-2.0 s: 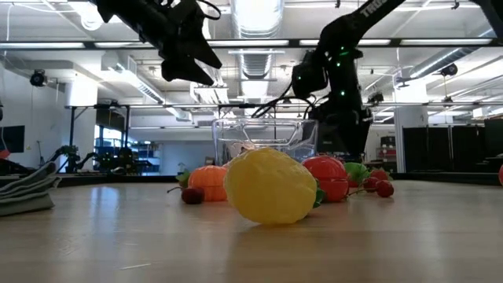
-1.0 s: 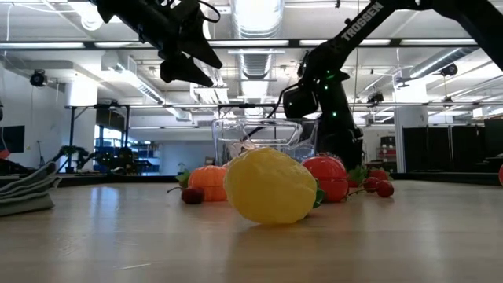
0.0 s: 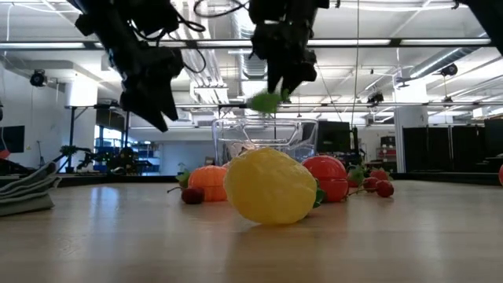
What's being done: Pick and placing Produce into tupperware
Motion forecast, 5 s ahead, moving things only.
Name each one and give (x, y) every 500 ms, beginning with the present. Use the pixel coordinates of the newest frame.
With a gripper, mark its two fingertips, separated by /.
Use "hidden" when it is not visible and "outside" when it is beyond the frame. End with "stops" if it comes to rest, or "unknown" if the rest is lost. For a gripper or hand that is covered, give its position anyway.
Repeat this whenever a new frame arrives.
robot's left gripper: (166, 129)/(175, 120) (176, 141)/(186, 134) (194, 169)/(198, 173) (200, 171)/(209, 174) (206, 182)/(214, 185) (205, 181)/(209, 183) (221, 93)/(225, 91) (240, 97)/(251, 89) (179, 132)/(175, 122) (170, 144)/(167, 132) (173, 142)/(171, 130)
robot's right gripper: (272, 93)/(282, 102) (274, 79)/(289, 87) (309, 40)/(326, 46) (330, 29)/(349, 33) (336, 47)/(353, 47) (336, 50)/(352, 50) (329, 42)/(346, 44) (322, 39)/(340, 44) (332, 49)/(348, 52) (380, 119)/(401, 116) (365, 165)/(395, 165)

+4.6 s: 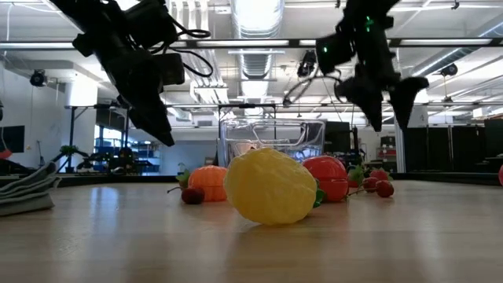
robot's left gripper: (171, 143)/(169, 132) (174, 141)/(172, 130) (174, 141)/(172, 130) (175, 141)/(173, 129) (175, 141)/(173, 129) (176, 142)/(170, 135) (177, 147)/(172, 140) (185, 153)/(181, 155) (190, 181)/(186, 184) (196, 181)/(192, 185) (193, 187)/(191, 189)
robot's right gripper: (380, 132)/(403, 130) (366, 170)/(397, 171) (370, 182)/(398, 184) (380, 186)/(399, 186) (359, 165)/(374, 168) (282, 93)/(295, 101) (268, 93)/(288, 104) (280, 78)/(299, 89) (289, 83)/(307, 92) (291, 87)/(309, 94) (292, 89)/(310, 96)

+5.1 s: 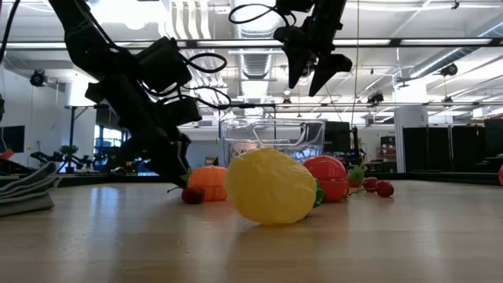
small dark berry: hidden (193, 110) (223, 117) (241, 122) hidden hidden hidden hidden hidden hidden hidden
small pinkish fruit: hidden hidden hidden hidden hidden hidden hidden hidden hidden (310, 123) (274, 102)
robot's left gripper: (193, 187)/(192, 188) (195, 111)/(195, 111) (248, 107)/(250, 106) (210, 129)/(217, 126) (182, 133)/(191, 124) (179, 132)/(188, 123) (179, 132)/(188, 123) (179, 132)/(187, 123) (179, 133)/(187, 124) (180, 133)/(186, 125) (188, 128)/(193, 121)
robot's right gripper: (292, 89)/(310, 96) (296, 90)/(314, 97) (303, 89)/(324, 92) (323, 92)/(338, 93) (333, 139)/(350, 144) (330, 165)/(349, 168) (322, 178)/(341, 180) (325, 184)/(340, 184) (329, 184)/(338, 184) (315, 147)/(322, 149) (270, 88)/(274, 93)

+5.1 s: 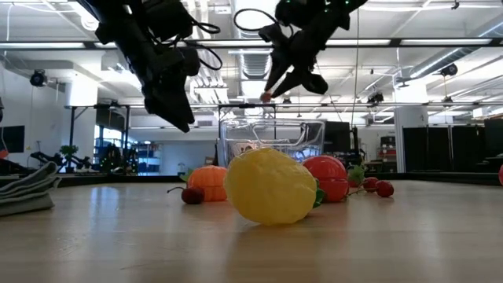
leafy toy strawberry: (189, 181) (189, 181) (189, 181) (189, 181) (189, 181) hidden hidden hidden (189, 169) (202, 116) (235, 112)
robot's left gripper: (187, 130)/(192, 123) (172, 148)/(174, 138) (194, 152)/(184, 145) (203, 165)/(194, 158) (203, 170)/(196, 168) (198, 189)/(195, 188) (201, 186)/(200, 186) (199, 180)/(198, 180) (188, 178)/(187, 178) (201, 93)/(202, 90) (234, 109)/(237, 104)
robot's right gripper: (266, 90)/(271, 96) (262, 79)/(276, 92) (273, 85)/(287, 96) (276, 87)/(290, 98) (278, 88)/(291, 98) (279, 89)/(291, 98) (281, 90)/(292, 99) (281, 91)/(292, 99) (283, 92)/(294, 100) (284, 92)/(297, 100) (300, 46)/(315, 53)

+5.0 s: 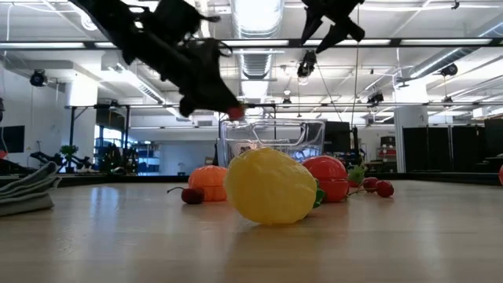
leafy toy strawberry: (354, 178) (354, 178) (354, 178) (354, 178) (354, 178) (354, 178) (356, 178) (349, 159) (336, 130) hidden hidden
robot's left gripper: (234, 109)/(237, 104) (249, 109)/(258, 96) (209, 117)/(217, 103) (198, 125)/(206, 112) (191, 133)/(199, 121) (191, 133)/(199, 121) (191, 133)/(199, 121) (191, 133)/(199, 121) (188, 137)/(194, 127) (190, 136)/(190, 128) (187, 146)/(176, 140)
robot's right gripper: (300, 46)/(315, 53) (322, 64)/(337, 69) (366, 120)/(382, 123) (348, 158)/(369, 163) (348, 173)/(370, 175) (345, 180)/(366, 181) (351, 181)/(364, 182) (349, 177)/(361, 178) (294, 86)/(304, 94) (258, 100)/(275, 112) (292, 75)/(312, 81)

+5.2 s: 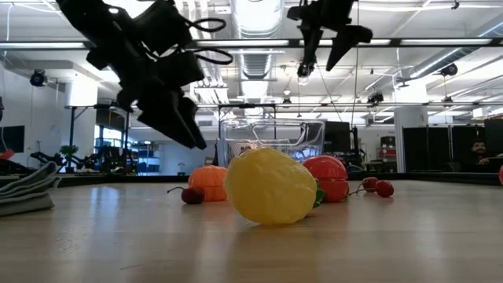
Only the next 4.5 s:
small dark berry: hidden hidden hidden hidden hidden (219, 137) (237, 79) hidden hidden hidden
robot's left gripper: (203, 147)/(193, 146) (207, 168)/(202, 172) (214, 176)/(210, 181) (210, 186)/(207, 190) (209, 187)/(208, 189) (211, 135)/(211, 135) (237, 96)/(239, 95) (242, 105)/(251, 93) (211, 82)/(217, 67) (189, 101)/(195, 87)
robot's right gripper: (307, 66)/(327, 71) (328, 66)/(346, 70) (333, 69)/(352, 73) (334, 70)/(352, 73) (334, 70)/(352, 73) (335, 70)/(354, 73) (339, 71)/(356, 73) (367, 81)/(381, 86) (389, 137)/(379, 138) (374, 172)/(372, 172)

